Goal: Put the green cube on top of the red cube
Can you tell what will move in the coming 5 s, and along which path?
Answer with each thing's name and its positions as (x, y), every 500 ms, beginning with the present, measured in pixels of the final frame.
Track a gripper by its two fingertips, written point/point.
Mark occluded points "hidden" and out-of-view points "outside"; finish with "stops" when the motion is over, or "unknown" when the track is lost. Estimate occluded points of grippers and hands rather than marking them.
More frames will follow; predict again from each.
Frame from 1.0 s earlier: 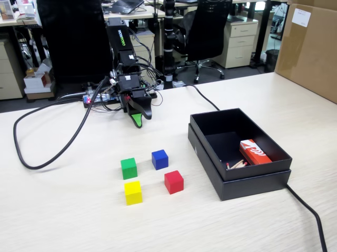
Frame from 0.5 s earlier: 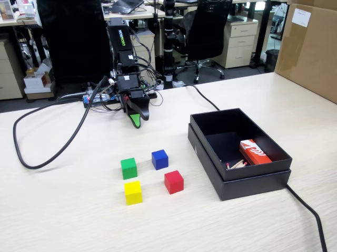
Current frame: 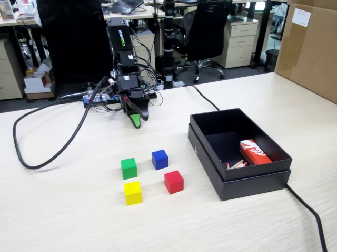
green cube: (129, 169) (129, 169) (129, 169) (129, 169) (129, 169) (129, 169) (129, 169) (129, 169) (129, 169) (130, 165) (135, 160)
black robot gripper: (146, 120)/(137, 128) (146, 120)/(137, 128) (146, 120)/(138, 127) (146, 121)/(139, 127) (144, 124)/(140, 123) (138, 129)/(136, 126) (132, 142)/(131, 136) (132, 156)/(131, 148) (131, 170)/(130, 160) (132, 175)/(131, 165) (138, 170)/(136, 160)

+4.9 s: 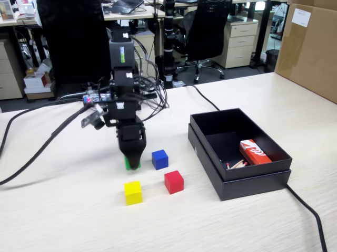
green cube: (132, 159) (148, 163) (163, 166) (173, 169) (174, 171) (175, 173) stops
black robot gripper: (134, 169)/(133, 159) (151, 172)/(148, 162) (167, 175)/(163, 166) (172, 167)/(167, 159) (160, 142)/(155, 139) (147, 118)/(142, 119) (142, 113)/(138, 115) (144, 121)/(139, 123) (144, 121)/(140, 126) (144, 120)/(141, 128) (144, 119)/(141, 129)

